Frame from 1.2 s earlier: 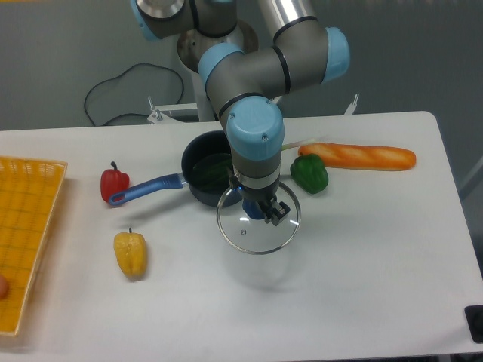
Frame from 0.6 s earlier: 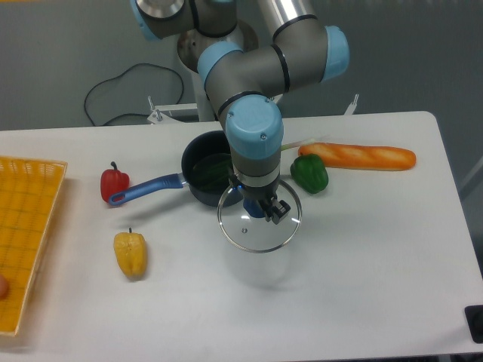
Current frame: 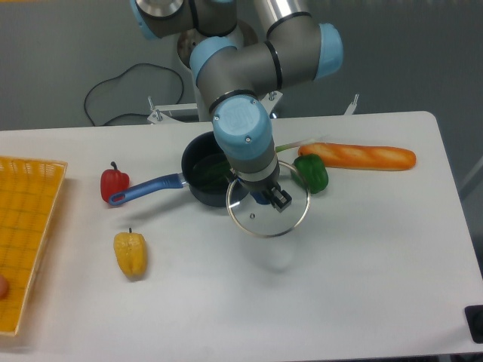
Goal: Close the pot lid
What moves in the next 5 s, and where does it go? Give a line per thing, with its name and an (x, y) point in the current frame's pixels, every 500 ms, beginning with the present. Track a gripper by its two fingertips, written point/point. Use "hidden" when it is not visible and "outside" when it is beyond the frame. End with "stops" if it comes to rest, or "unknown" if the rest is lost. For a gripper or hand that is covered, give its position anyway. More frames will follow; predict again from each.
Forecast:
glass pot lid with blue knob: (268, 198) (259, 162) (245, 150) (231, 140) (225, 144) (221, 148) (221, 150) stops
gripper: (273, 204)/(261, 191) (263, 166)/(253, 153) (246, 142)/(238, 128) (230, 143)/(222, 129) (221, 150)/(213, 137) (221, 150)/(213, 137) (222, 153)/(214, 140) stops

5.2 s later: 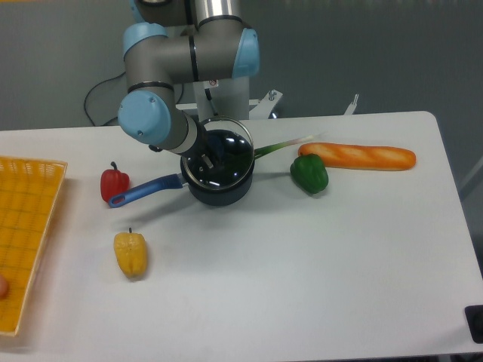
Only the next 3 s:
gripper: (220, 157)/(211, 143) (218, 161)/(209, 146) (220, 163)/(207, 143) (222, 166)/(206, 141) (231, 175)/(208, 145) (263, 183)/(237, 151) (307, 169)/(285, 134)

